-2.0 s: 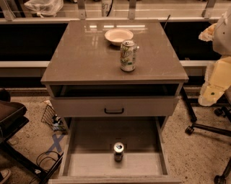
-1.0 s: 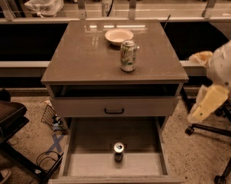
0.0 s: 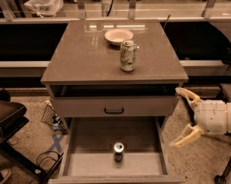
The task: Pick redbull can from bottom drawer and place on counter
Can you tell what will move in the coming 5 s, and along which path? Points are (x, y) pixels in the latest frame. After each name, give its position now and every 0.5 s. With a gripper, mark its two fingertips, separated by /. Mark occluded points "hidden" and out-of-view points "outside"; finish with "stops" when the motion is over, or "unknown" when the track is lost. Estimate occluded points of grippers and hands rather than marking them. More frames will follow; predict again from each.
blue and silver Red Bull can: (118, 152) (118, 152) (118, 152) (118, 152) (118, 152) (118, 152) (118, 152) (118, 152) (118, 153) (116, 154) (111, 157)
robot gripper: (176, 89)/(170, 145) (173, 93)/(167, 146) (164, 103)/(158, 151) (152, 115)/(150, 161) (143, 128)/(141, 170) (134, 130)/(132, 171) (125, 132)/(122, 171) (118, 137)/(117, 165) (112, 143)/(112, 160) (110, 145)/(109, 157) (104, 146)/(102, 159)

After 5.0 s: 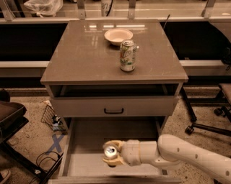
blue and silver Red Bull can: (111, 157) (100, 146) (92, 132) (88, 117) (86, 96) (79, 67) (73, 38) (74, 31) (73, 33) (73, 35) (71, 37)
robot gripper: (104, 146)/(102, 159) (91, 135)/(89, 145) (83, 119)/(80, 128) (79, 103)/(75, 111) (77, 83)/(73, 89) (68, 50)/(62, 56) (61, 19)/(53, 23) (62, 13)/(55, 16) (63, 16)/(57, 19) (65, 19)/(59, 21) (63, 22)/(58, 24)

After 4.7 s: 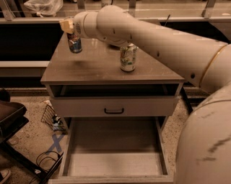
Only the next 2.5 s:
blue and silver Red Bull can: (73, 36) (71, 37) (68, 39) (67, 42) stops
robot gripper: (65, 19)/(60, 22) (62, 23)/(56, 25) (59, 26)/(53, 28) (59, 29)/(53, 32) stops

